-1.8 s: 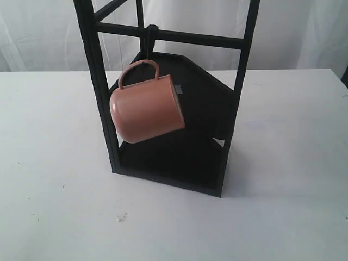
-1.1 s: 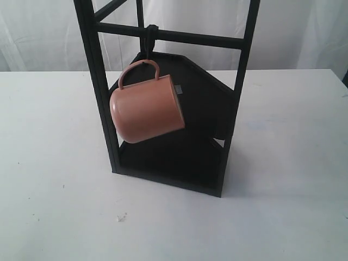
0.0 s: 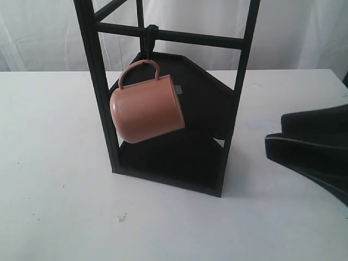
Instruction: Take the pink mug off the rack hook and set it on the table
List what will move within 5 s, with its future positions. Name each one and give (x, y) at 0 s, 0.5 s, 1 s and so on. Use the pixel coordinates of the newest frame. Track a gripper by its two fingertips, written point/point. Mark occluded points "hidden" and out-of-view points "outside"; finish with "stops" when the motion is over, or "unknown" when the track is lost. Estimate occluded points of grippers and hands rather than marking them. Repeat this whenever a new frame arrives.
robot's right gripper: (266, 147)/(282, 126) (229, 153)/(247, 112) (210, 164)/(227, 112) (174, 154)/(199, 112) (165, 150)/(193, 113) (165, 150)/(193, 113) (156, 149)/(184, 114) (145, 150)/(174, 113) (139, 151)/(168, 115) (129, 149)/(158, 116) (123, 135)/(154, 105)

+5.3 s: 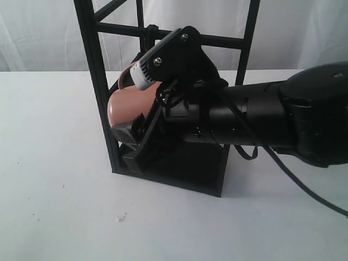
pink mug: (143, 108) (141, 108) (142, 108) (140, 108) (139, 107) (139, 107) (138, 107) (138, 107) (138, 103) (134, 104) (129, 105)
robot's right gripper: (117, 134)/(148, 106) (112, 141)/(143, 112) (110, 146)/(140, 117) (107, 147)/(138, 120) (99, 145)/(131, 119) (101, 143)/(129, 120) (110, 135)/(121, 126) (114, 131)/(121, 126) (115, 123)/(122, 118) (109, 127)/(116, 122) (104, 129)/(111, 123)

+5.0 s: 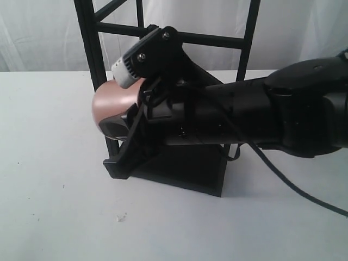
pink mug: (129, 105) (110, 132) (152, 219) (153, 222) (154, 224) (159, 222) (161, 220) (161, 221) stops
robot's right gripper: (104, 129)/(111, 123) (95, 168)/(100, 159) (150, 253)/(152, 241) (161, 257)/(163, 246) (151, 257)/(153, 247) (156, 254)/(158, 245) (155, 248)/(156, 239) (157, 252)/(159, 243) (160, 258)/(161, 249) (158, 260)/(161, 248) (148, 239)/(154, 217)

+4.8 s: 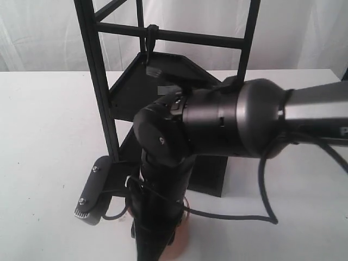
robot's right gripper: (150, 250)/(154, 229) (143, 211)/(153, 187) (217, 142)/(217, 141) (311, 52)/(311, 52) (334, 145)/(334, 145) outside outside outside stops

